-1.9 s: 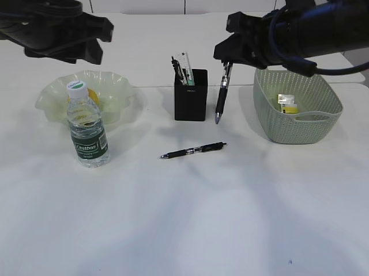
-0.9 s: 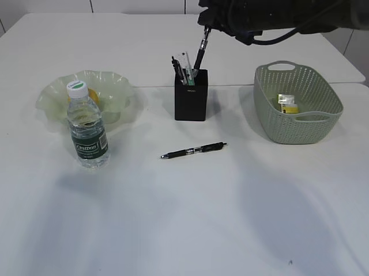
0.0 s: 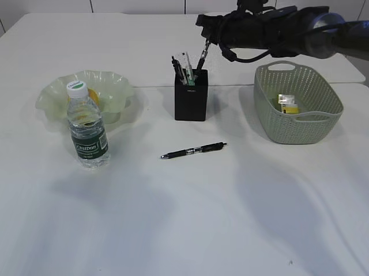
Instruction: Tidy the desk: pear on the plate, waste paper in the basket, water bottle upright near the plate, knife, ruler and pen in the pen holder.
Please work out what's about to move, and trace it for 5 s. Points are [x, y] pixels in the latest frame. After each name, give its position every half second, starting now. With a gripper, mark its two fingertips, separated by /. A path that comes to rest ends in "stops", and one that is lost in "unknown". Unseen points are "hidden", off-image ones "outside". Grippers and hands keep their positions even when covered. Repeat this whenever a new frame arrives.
black click pen: [205, 53] [203, 64] [202, 76] [201, 85] stops
robot's left gripper: outside outside outside outside outside outside outside outside outside/[2, 98] [10, 85]/[30, 87] [32, 83]/[51, 87]
robot's right gripper: [212, 34]/[214, 35] [211, 42]/[213, 43] [206, 49]/[213, 52] [202, 48]/[211, 52] outside/[245, 5] outside [261, 10]/[270, 23] [266, 30]/[275, 44] [275, 46]/[284, 60] stops

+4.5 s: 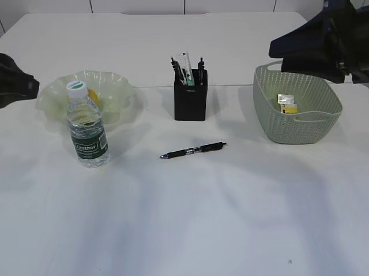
robot's left gripper: [11, 84]/[30, 86] [34, 84]/[53, 88] [82, 84]/[101, 89] [109, 82]/[130, 90] [125, 68]/[151, 81] [148, 86]/[168, 102] [167, 118]/[182, 133] [160, 125]/[172, 138] [167, 133]/[176, 148] [167, 147]/[174, 163] [168, 145]/[174, 161]

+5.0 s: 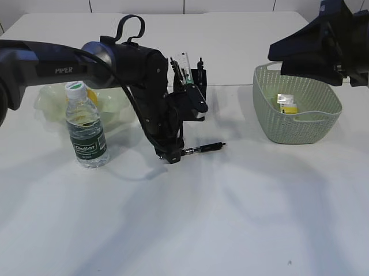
black click pen: [193, 151] [193, 151] [193, 151] [194, 152] [194, 153] [190, 156] [194, 149] [197, 144] [198, 137] [197, 122] [187, 99]
robot's left gripper: [168, 145]/[174, 161] [170, 148]/[175, 163] [171, 151]/[176, 165] [170, 158]/[172, 164] [170, 160]/[170, 162] [168, 161]/[168, 163] [173, 157]/[174, 159] [175, 151]/[176, 153] [175, 147]/[176, 149] [175, 132]/[176, 134] [161, 112]/[162, 114]

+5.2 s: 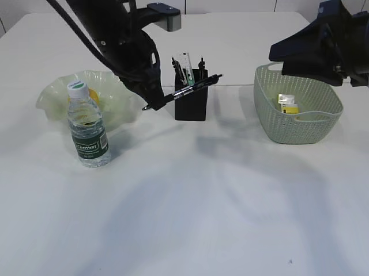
black click pen: [183, 92] [178, 77] [170, 87] [178, 71] [191, 57] [211, 60] [217, 51] [221, 48] [223, 47] [227, 37] [229, 39]
robot's left gripper: [160, 104]/[161, 106] [151, 93]/[153, 94] [137, 107]/[139, 108] [151, 91]/[153, 93] [161, 81]/[163, 82] [183, 86]/[185, 87] [188, 80]/[190, 80] [197, 75]/[199, 76] [197, 78]/[200, 79] [205, 66]/[208, 66] [207, 67]/[210, 67]
robot's right gripper: [275, 50]/[284, 63] [275, 50]/[284, 63] [275, 50]/[284, 63] [275, 50]/[284, 63] [273, 45]/[282, 60] [256, 27]/[264, 44] [249, 17]/[255, 35] [244, 7]/[250, 28] [245, 1]/[251, 23] stops

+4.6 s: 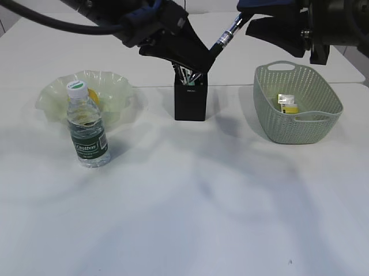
black click pen: [227, 36] [229, 39] [231, 42] [232, 44] [231, 43] [231, 43] [231, 43] [231, 43] [231, 43] [231, 43] [234, 43]
robot's left gripper: [206, 65]/[208, 65] [207, 68]/[210, 68] [210, 73]/[212, 73] [210, 73]/[213, 73] [206, 73]/[217, 73] [202, 73]/[220, 74] [198, 73]/[225, 74] [183, 50]/[210, 51] [100, 15]/[124, 13] [10, 29]/[42, 35] [3, 21]/[36, 27]
robot's right gripper: [245, 1]/[251, 22] outside/[251, 22] [246, 7]/[248, 15] [246, 10]/[248, 15] [246, 9]/[248, 15] [246, 9]/[247, 15] [246, 9]/[247, 15] [246, 9]/[247, 15] [246, 9]/[247, 15] [246, 9]/[247, 15] [249, 10]/[250, 16]

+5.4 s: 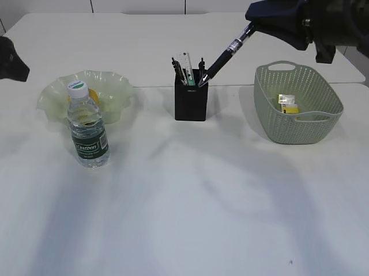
black click pen: [237, 44] [229, 28] [221, 23] [214, 32] [212, 42] [211, 41] [213, 52] [214, 57] [210, 66] [204, 77] [201, 81]
robot's left gripper: outside/[23, 71] outside/[0, 109] outside outside outside stops
robot's right gripper: [253, 12]/[255, 17] [251, 7]/[253, 12] outside [226, 12]/[228, 15] [225, 26]/[227, 28] [224, 22]/[226, 24] [224, 36]/[226, 38] [228, 40]/[230, 42] [212, 55]/[214, 56] [210, 56]/[217, 60] [206, 54]/[214, 60]

